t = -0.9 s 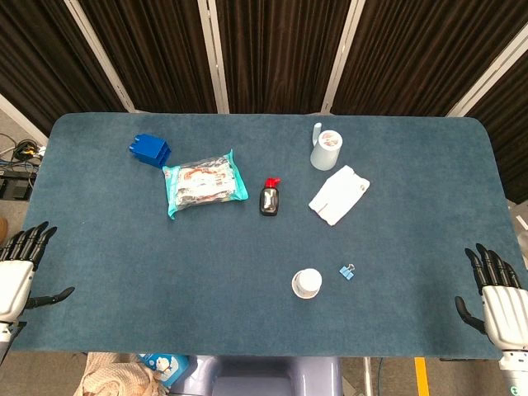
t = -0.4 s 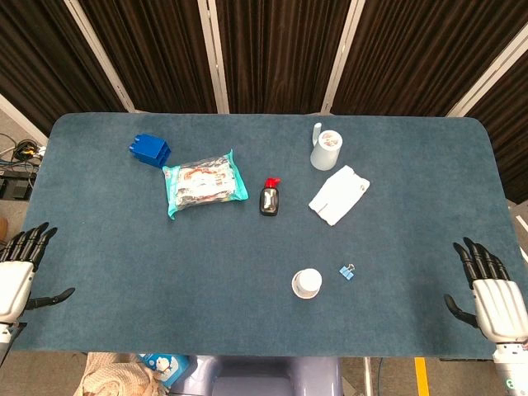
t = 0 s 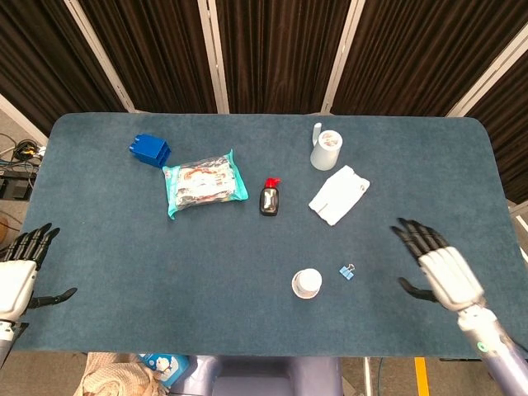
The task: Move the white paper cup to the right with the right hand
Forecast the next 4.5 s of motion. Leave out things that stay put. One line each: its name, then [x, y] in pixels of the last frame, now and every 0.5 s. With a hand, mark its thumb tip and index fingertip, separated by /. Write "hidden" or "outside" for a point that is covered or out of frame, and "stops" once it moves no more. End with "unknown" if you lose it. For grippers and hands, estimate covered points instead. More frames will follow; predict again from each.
white paper cup: [307, 283] [307, 283] [307, 283] [307, 283] [312, 281] [328, 268] [356, 263] [349, 267] stops
right robot hand: [399, 279]/[391, 227] [353, 284]/[328, 241] [328, 298]/[297, 260] [320, 303]/[296, 274] [318, 297]/[303, 274] [329, 281]/[319, 261] [354, 276]/[344, 255] [348, 280]/[339, 259] [345, 282]/[336, 262] [363, 278]/[346, 241]

